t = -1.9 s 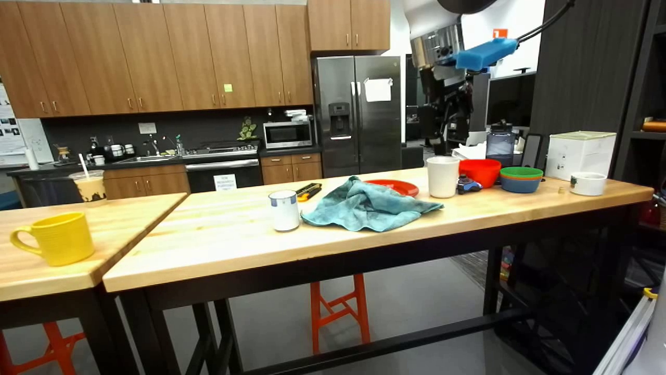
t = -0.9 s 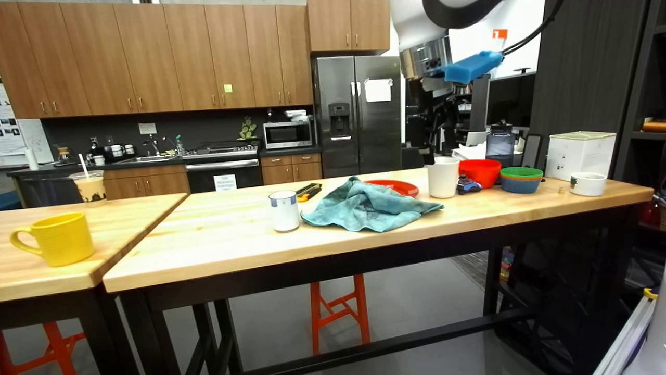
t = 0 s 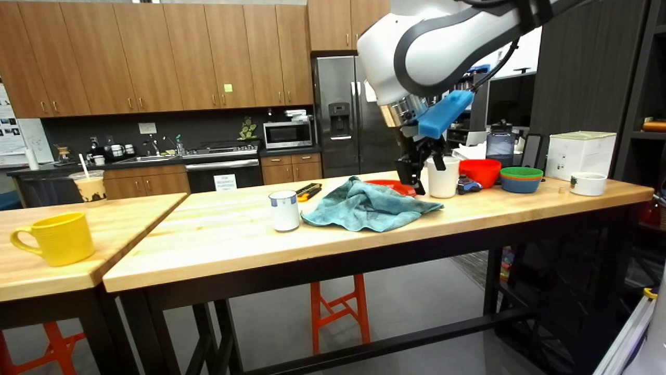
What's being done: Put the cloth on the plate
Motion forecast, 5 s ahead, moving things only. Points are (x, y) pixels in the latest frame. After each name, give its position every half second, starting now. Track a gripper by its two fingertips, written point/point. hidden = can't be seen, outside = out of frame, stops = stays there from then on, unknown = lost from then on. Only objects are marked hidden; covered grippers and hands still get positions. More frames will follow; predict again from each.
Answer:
gripper: (441, 171)/(422, 193) (438, 176)/(420, 200) (437, 180)/(419, 203) (436, 178)/(419, 202) (440, 174)/(421, 198) (450, 190)/(432, 216) (455, 192)/(437, 216) (448, 199)/(426, 219) (431, 200)/(410, 221) (430, 192)/(412, 215) (441, 194)/(422, 218)

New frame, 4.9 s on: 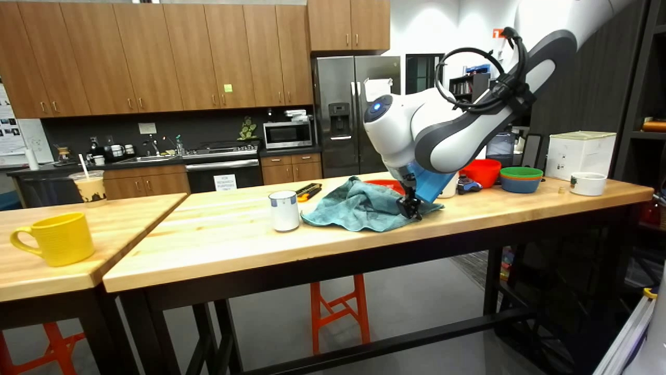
teal cloth: (366, 206) (367, 206) (367, 206) (366, 206) (368, 203) (376, 193) (381, 188) (381, 195) stops
gripper: (438, 193)/(419, 217) (441, 197)/(424, 216) (435, 208)/(430, 214) (429, 208)/(429, 209) (413, 171)/(413, 172) (404, 143)/(403, 144) (403, 125)/(403, 126) (405, 155)/(405, 156) (408, 162)/(407, 165) (409, 153)/(404, 169) (409, 135)/(398, 159)

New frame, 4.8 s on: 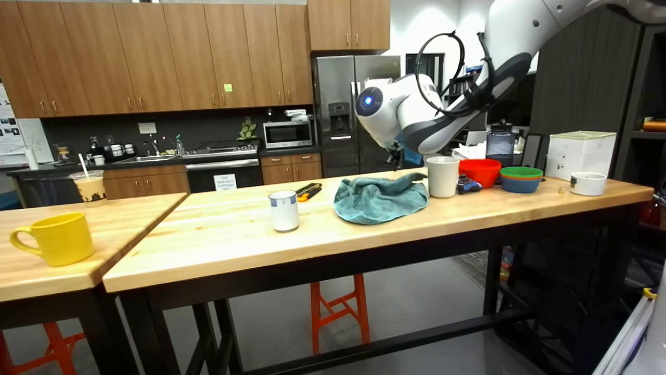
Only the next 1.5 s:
gripper: (409, 141)/(400, 165) (410, 134)/(398, 158) (413, 145)/(400, 168) (420, 171)/(403, 195)

